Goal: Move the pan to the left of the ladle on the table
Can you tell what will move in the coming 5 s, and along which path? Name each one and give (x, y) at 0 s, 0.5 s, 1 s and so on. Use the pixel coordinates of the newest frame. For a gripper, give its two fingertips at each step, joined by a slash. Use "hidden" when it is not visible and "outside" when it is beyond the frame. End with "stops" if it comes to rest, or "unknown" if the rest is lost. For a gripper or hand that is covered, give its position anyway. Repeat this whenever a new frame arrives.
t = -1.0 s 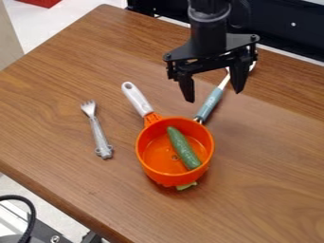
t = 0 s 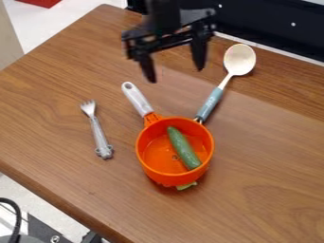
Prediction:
orange pan with grey handle: (171, 145) (171, 145) (171, 145) (170, 146) (168, 150) (183, 114) (163, 63) (150, 49) (156, 54) stops
green cucumber: (184, 148) (184, 148) (184, 148) (183, 149) (181, 154) (195, 113) (174, 61) (160, 47) (165, 51) stops
black robot gripper: (153, 83)/(200, 71) (143, 95)/(185, 83) (133, 107)/(170, 95) (126, 118)/(158, 106) (133, 120)/(154, 112) (134, 99)/(150, 88) (114, 70)/(118, 58) (104, 66)/(105, 54) (111, 72)/(111, 59) (112, 75)/(113, 53) (114, 68)/(120, 43)

